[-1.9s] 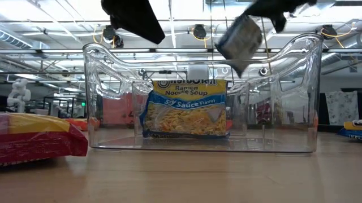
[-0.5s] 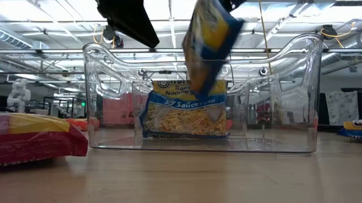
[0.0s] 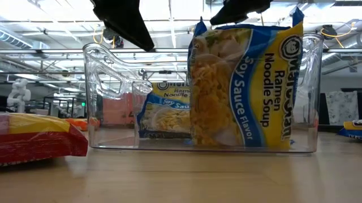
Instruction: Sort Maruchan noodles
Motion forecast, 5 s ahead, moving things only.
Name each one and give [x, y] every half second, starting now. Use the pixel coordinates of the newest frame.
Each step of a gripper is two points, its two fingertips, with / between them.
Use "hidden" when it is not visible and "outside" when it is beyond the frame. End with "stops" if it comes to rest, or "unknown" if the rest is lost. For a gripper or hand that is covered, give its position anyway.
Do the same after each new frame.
robot's left gripper: [150, 50]/[152, 48] [117, 69]/[118, 71] [86, 88]/[90, 93] [61, 109]/[65, 115] [85, 113]/[89, 119] [75, 112]/[80, 124] [79, 120]/[82, 129] [80, 124]/[80, 124] [80, 117]/[80, 118] [77, 114]/[77, 125] [77, 114]/[78, 128]
robot's right gripper: [213, 27]/[210, 31] [223, 4]/[220, 10] [223, 4]/[220, 10] [224, 6]/[221, 12] [224, 6]/[221, 12] [225, 11]/[222, 16] [224, 11]/[220, 16] [224, 11]/[220, 16] [224, 11]/[220, 16] [224, 11]/[221, 16] [226, 15]/[223, 20]

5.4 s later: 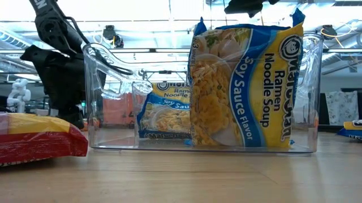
orange ramen packet: [79, 125] [79, 125] [75, 120] [94, 95] [119, 65] [144, 47] [168, 52] [191, 60] [195, 75] [186, 89] hidden
robot's left gripper: [74, 121]/[75, 129] [71, 127]/[71, 127] [82, 107]/[82, 107] [99, 72]/[99, 72] [112, 40]/[112, 40] [147, 11]/[147, 11] [176, 18]/[176, 18] [191, 35]/[191, 35] [199, 51]/[199, 51] [178, 74]/[183, 74] [146, 52]/[149, 47]
robot's right gripper: [226, 15]/[223, 20] [226, 15]/[223, 20] [225, 13]/[222, 18] [226, 14]/[222, 19] [228, 18]/[224, 22] [229, 18]/[226, 23] outside/[239, 4] [252, 3]/[247, 12] [259, 8]/[254, 17] [263, 7]/[257, 17] [258, 9]/[254, 21]

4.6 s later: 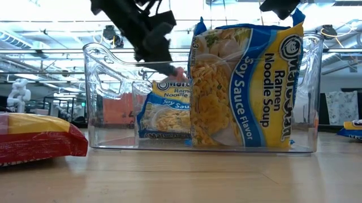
blue and yellow soy sauce ramen packet: [355, 130] [355, 130] [355, 130] [355, 130] [355, 130] [355, 130] [355, 130] [355, 130] [352, 128] [347, 126] [337, 123]
robot's left gripper: [171, 75]/[175, 74] [137, 46]/[138, 41] [120, 20]/[120, 9] [127, 1]/outside outside outside outside outside outside outside outside
robot's right gripper: [263, 8]/[257, 17] [262, 9]/[258, 21] [353, 3]/[337, 22] outside outside outside outside outside outside outside outside

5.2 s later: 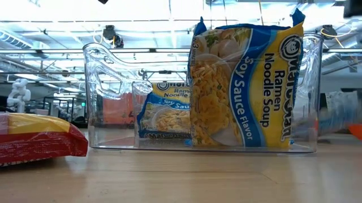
blue and yellow soy sauce ramen packet: [327, 120] [325, 131] [325, 131] [325, 131] [324, 131] [311, 126] [289, 104] [283, 65] [278, 29] [251, 25] [223, 21]
robot's right gripper: outside outside outside outside/[358, 133] outside/[353, 127] [342, 121]/[342, 120] [306, 87]/[306, 87] [290, 43]/[290, 43] outside outside outside

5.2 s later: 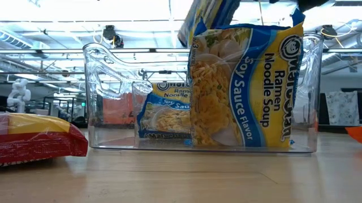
blue and yellow soy sauce ramen packet: [182, 111] [181, 114] [180, 120] [179, 125] stops
blue and yellow soy sauce ramen packet: [212, 20] [223, 61] [231, 79] [239, 98] [240, 101] stops
red and yellow ramen packet: [33, 139] [33, 139] [33, 139] [33, 139] [33, 139] [33, 139] [33, 139] [35, 138] [40, 136] [43, 125] [40, 105]
robot's left gripper: outside outside outside outside outside outside outside outside outside outside [15, 121]/[7, 127]
robot's right gripper: outside [215, 35]/[215, 35] [252, 26]/[246, 32] [301, 19]/[289, 31] outside/[336, 16] outside/[338, 17] outside/[334, 18] stops

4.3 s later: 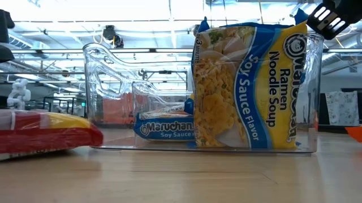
red and yellow ramen packet: [44, 133] [41, 113] [38, 93] [47, 73] [104, 52] [162, 32] [182, 67] [180, 96] [180, 105] [181, 110] [182, 114]
robot's left gripper: outside [15, 121]/[4, 129] [11, 123]/[10, 124] [47, 47]/[47, 47] [116, 16]/[116, 16] [157, 23]/[157, 23] [172, 62]/[172, 62] [171, 79]/[174, 80] [150, 64]/[155, 65] [131, 57]/[134, 57] [125, 47]/[127, 48]
robot's right gripper: outside/[334, 18] outside/[333, 17] outside/[333, 17] outside/[333, 16] outside/[325, 12] outside outside outside outside outside/[344, 35] outside

